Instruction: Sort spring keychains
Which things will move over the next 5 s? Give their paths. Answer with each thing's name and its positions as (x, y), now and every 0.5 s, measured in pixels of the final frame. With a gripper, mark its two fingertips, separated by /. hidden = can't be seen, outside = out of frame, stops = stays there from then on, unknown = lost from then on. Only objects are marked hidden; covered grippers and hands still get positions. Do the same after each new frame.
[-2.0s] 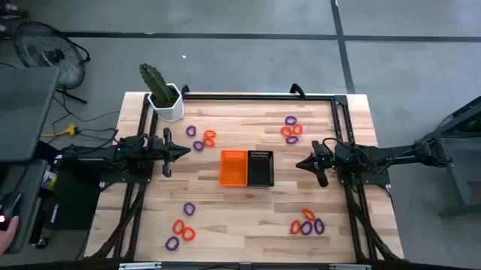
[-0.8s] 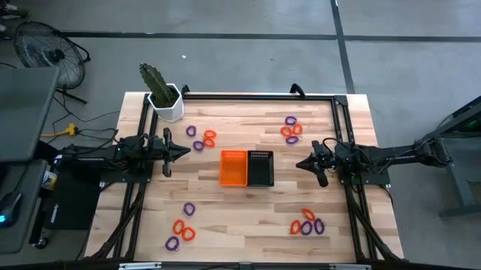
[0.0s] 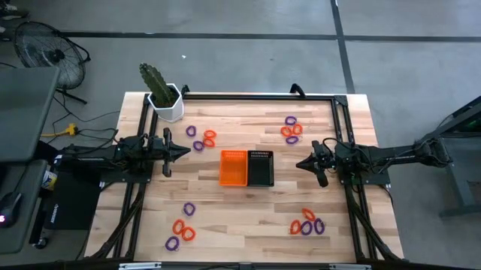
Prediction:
robot's left gripper: (190, 149)/(190, 149) (186, 146)/(186, 146) (183, 137)/(183, 137) (189, 115)/(189, 115) (200, 112)/(200, 112) (211, 140)/(211, 140) (196, 131)/(200, 135) stops

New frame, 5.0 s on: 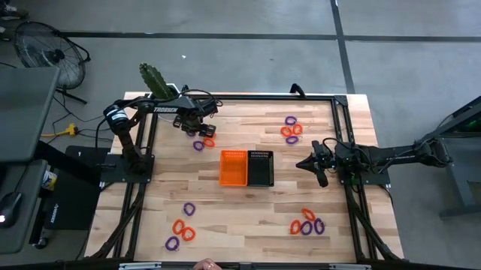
purple spring keychain: (191, 131) (193, 132) (195, 133) (207, 113) hidden (224, 135) (229, 151) (231, 162) (233, 163) stops
robot's left gripper: (194, 133)/(201, 135) (196, 136)/(200, 137) (197, 137)/(198, 137) (199, 131)/(199, 132) (209, 130)/(209, 130) (224, 138)/(224, 139) (226, 157)/(226, 157) (229, 163)/(228, 164) (231, 160)/(231, 163) (225, 147)/(225, 153) (202, 138)/(206, 143)

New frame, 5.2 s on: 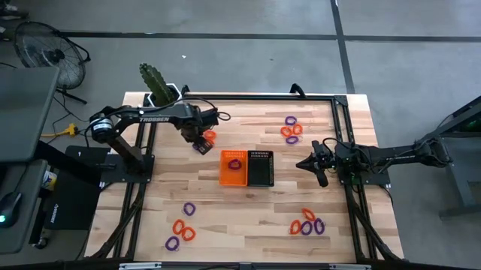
purple spring keychain: (198, 146) (198, 146) (198, 146) (198, 146) (198, 146) hidden hidden hidden (233, 166) (234, 171) (236, 173)
robot's left gripper: (194, 139)/(198, 144) (193, 138)/(198, 143) (193, 140)/(198, 144) (194, 143)/(197, 146) (196, 143)/(197, 144) (203, 135)/(204, 136) (220, 133)/(220, 134) (228, 147)/(228, 148) (232, 161)/(232, 162) (234, 163)/(234, 166) (235, 156)/(235, 161)

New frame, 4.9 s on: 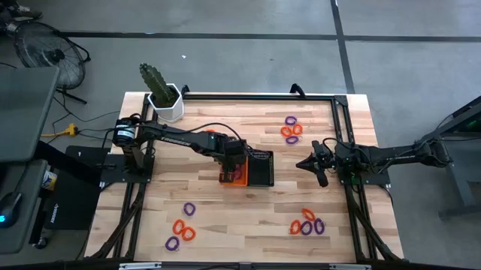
orange spring keychain: (210, 133) hidden (210, 133) (210, 134) (210, 135) (211, 134) (212, 133) (213, 132) hidden (244, 136) hidden
robot's left gripper: (236, 160)/(236, 166) (221, 139)/(223, 144) (211, 131)/(215, 136) (212, 132)/(217, 137) (213, 133)/(218, 138) (214, 135)/(218, 141) (214, 137)/(216, 140) (216, 134)/(217, 135) (228, 127)/(229, 128) (249, 142)/(249, 143) (255, 158)/(255, 159)

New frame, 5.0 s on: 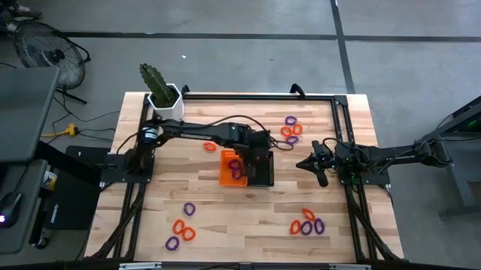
robot's left gripper: (255, 158)/(255, 159) (259, 164)/(259, 165) (258, 162)/(258, 166) (243, 147)/(244, 151) (223, 143)/(224, 147) (212, 146)/(214, 150) (211, 146)/(213, 150) (211, 147)/(212, 151) (212, 149)/(212, 150) (218, 143)/(218, 144) (243, 137)/(243, 139)

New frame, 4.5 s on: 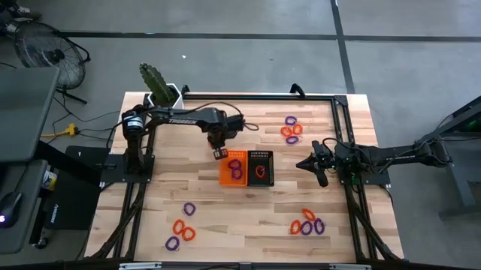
robot's left gripper: (218, 143)/(218, 144) (243, 137)/(243, 139) (259, 153)/(259, 155) (261, 162)/(261, 163) (262, 163)/(261, 165) (259, 158)/(260, 164) (236, 151)/(240, 157) (197, 177)/(201, 181) (179, 192)/(184, 196) (183, 199)/(188, 204) (184, 202)/(189, 207)

